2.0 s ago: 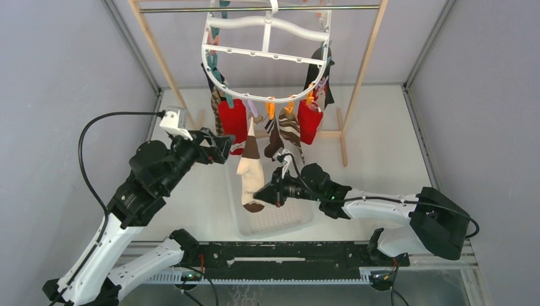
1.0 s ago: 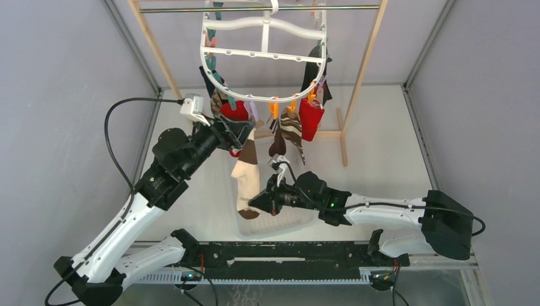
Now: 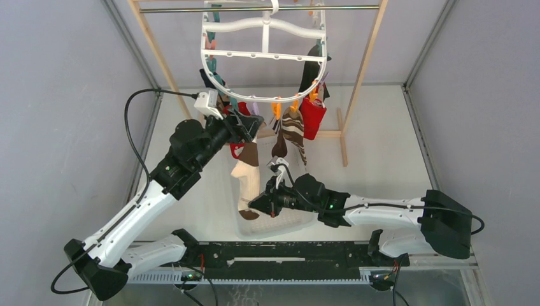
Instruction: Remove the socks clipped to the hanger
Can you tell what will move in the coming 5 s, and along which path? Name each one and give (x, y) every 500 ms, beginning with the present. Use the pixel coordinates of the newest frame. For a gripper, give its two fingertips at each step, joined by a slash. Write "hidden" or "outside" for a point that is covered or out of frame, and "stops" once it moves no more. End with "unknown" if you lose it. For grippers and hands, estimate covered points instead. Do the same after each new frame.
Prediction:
cream and brown sock: (247, 178) (249, 178) (249, 178) (251, 177) (255, 212) (258, 212) (263, 210) (270, 209) (277, 207) (281, 206) (283, 207)
brown sock with striped cuff: (279, 140) (279, 141) (279, 141) (279, 142) (279, 142) (279, 142) (276, 141) (271, 139) (266, 138) stops
red sock with white bow: (238, 128) (239, 129) (239, 129) (240, 129) (240, 129) (239, 130) (237, 128) (232, 123) (228, 119) stops
purple clip: (256, 111) (257, 112) (257, 112) (257, 112) (257, 112) (255, 112) (252, 110) (246, 106) (241, 103) stops
orange clip: (277, 110) (277, 110) (277, 110) (278, 110) (277, 110) (276, 110) (272, 110) (266, 109) (261, 108) stops
robot's left gripper: (245, 116)/(261, 117) (247, 105)/(262, 107) (250, 105)/(261, 106) (251, 102)/(257, 102) (251, 102)/(256, 102) (247, 102)/(257, 103) (239, 108)/(256, 109) (225, 134)/(242, 136) (223, 154)/(240, 154) (234, 159)/(251, 159) (241, 163)/(253, 163)
robot's right gripper: (249, 205)/(249, 205) (249, 206)/(249, 206) (249, 206)/(249, 206) (249, 206)/(249, 206) (248, 208)/(248, 208) (252, 209)/(252, 209) (257, 205)/(257, 205) (269, 205)/(270, 205) (273, 217)/(288, 208) (281, 220)/(297, 210) (284, 218)/(299, 210)

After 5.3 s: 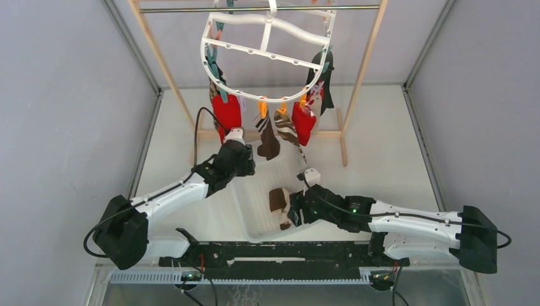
cream and brown sock: (284, 207) (288, 206) (293, 206) (298, 203) (296, 199) (292, 195) (287, 193) stops
brown sock with striped cuff: (267, 139) (269, 140) (271, 141) (269, 142) (263, 142) (261, 144) (259, 149) stops
white plastic basket: (273, 189) (278, 190) (283, 192) (286, 191) (282, 190) (274, 189) (269, 193) stops
robot's left gripper: (242, 164)/(253, 164) (240, 168)/(251, 167) (242, 176)/(254, 176) (247, 185)/(258, 185) (247, 194)/(258, 194) (248, 202)/(259, 203) (252, 214)/(263, 216) (246, 204)/(263, 206) (235, 198)/(257, 202) (234, 203)/(255, 210) (232, 205)/(253, 211)
robot's right gripper: (289, 214)/(304, 207) (297, 204)/(313, 199) (303, 196)/(318, 193) (308, 190)/(323, 187) (303, 181)/(318, 178) (295, 176)/(310, 172) (286, 167)/(300, 163) (286, 162)/(303, 157) (290, 181)/(307, 167) (304, 226)/(319, 212) (297, 215)/(312, 203)

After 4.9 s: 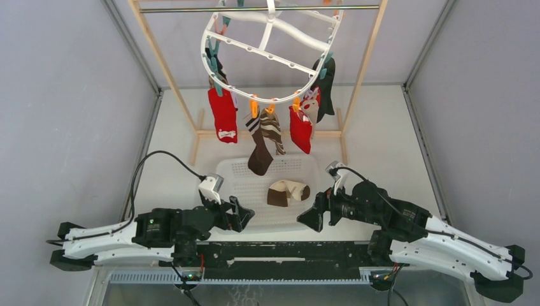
robot's left gripper: (233, 205)/(253, 211) (228, 202)/(247, 208) (219, 199)/(239, 204) (213, 177)/(235, 179) (216, 158)/(240, 157) (212, 154)/(235, 153) (215, 155)/(237, 154) (218, 155)/(241, 155) (218, 155)/(241, 155) (217, 155)/(239, 155) (221, 152)/(244, 153)
robot's right gripper: (298, 218)/(313, 206) (292, 209)/(306, 198) (285, 209)/(298, 197) (293, 199)/(305, 190) (281, 192)/(295, 185) (265, 186)/(274, 179) (264, 171)/(276, 165) (264, 165)/(279, 159) (255, 163)/(268, 158) (256, 163)/(258, 162) (256, 165)/(256, 165)

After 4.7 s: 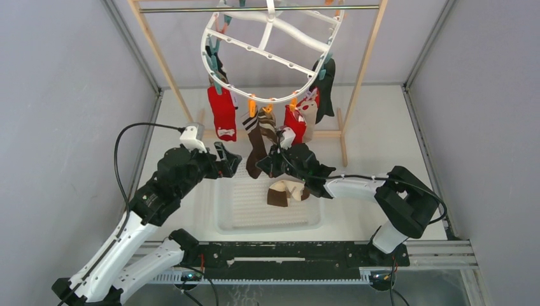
robot's left gripper: (217, 156)/(240, 157) (223, 142)/(245, 143) (227, 122)/(250, 124) (233, 112)/(254, 117) (238, 108)/(256, 115) (245, 101)/(259, 108) (246, 96)/(258, 103) (244, 97)/(259, 104) (246, 98)/(257, 104) (249, 99)/(259, 103) (253, 101)/(257, 102)
robot's right gripper: (257, 163)/(257, 163) (255, 167)/(255, 167) (255, 167)/(255, 167) (257, 170)/(257, 170) (259, 174)/(259, 174) (262, 176)/(262, 176) stops

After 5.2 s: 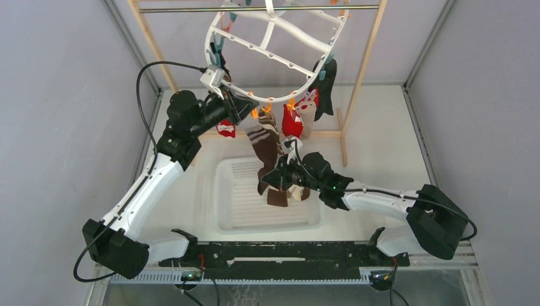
brown sock with striped cuff: (265, 157) (269, 170) (263, 184) (253, 193) (245, 193) (242, 193) (243, 197) (245, 201) stops
red sock with white bow: (225, 111) (226, 111) (223, 118) (227, 122) stops
orange clip: (255, 110) (255, 109) (259, 109) (265, 109) stops
robot's left gripper: (256, 101)/(256, 101) (255, 101)/(257, 102) (244, 100)/(261, 107) (230, 107)/(250, 115) (215, 124)/(236, 130) (215, 133)/(236, 137) (216, 135)/(237, 139) (216, 134)/(237, 137) (217, 135)/(237, 138) (214, 145)/(234, 147) (211, 149)/(232, 150)
robot's right gripper: (262, 178)/(262, 178) (261, 181)/(261, 181) (256, 192)/(256, 192) (243, 195)/(243, 195) (234, 190)/(234, 190) (235, 205)/(235, 205) (236, 219)/(242, 213) (242, 218)/(254, 206) (250, 211)/(264, 197) (263, 186)/(274, 179) (255, 165)/(259, 162)

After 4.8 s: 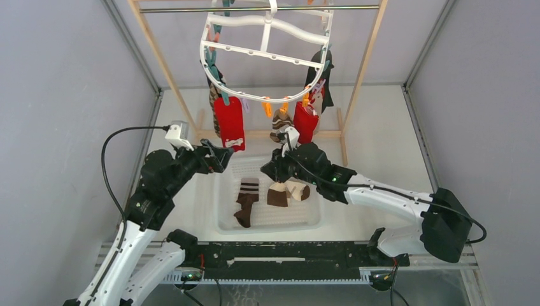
red sock with white bow: (230, 123) (230, 123) (230, 123) (230, 123) (229, 124) (228, 127) (231, 130) (240, 133) (252, 132) (265, 130) (276, 126)
purple clip: (245, 105) (245, 105) (245, 105) (246, 106) (245, 105) (246, 105) (248, 106) (251, 107) (256, 109) (260, 110) (266, 110)
orange clip: (267, 109) (268, 109) (269, 109) (269, 109) (267, 109) (269, 109) (270, 110) (274, 110) (278, 110) (282, 109) (288, 107)
robot's left gripper: (211, 147)/(232, 148) (212, 150)/(232, 151) (211, 153)/(232, 154) (212, 153)/(232, 154) (212, 153)/(233, 154) (213, 154)/(233, 156) (214, 156)/(234, 158) (216, 155)/(235, 157) (217, 154)/(236, 156) stops
robot's right gripper: (262, 169)/(264, 167) (248, 163)/(257, 158) (243, 152)/(255, 145) (237, 146)/(246, 139) (232, 145)/(238, 139) (233, 147)/(233, 147) (237, 152)/(237, 152) (247, 155)/(247, 155) (259, 155)/(259, 155) (278, 147)/(278, 147) (291, 140)/(291, 140)

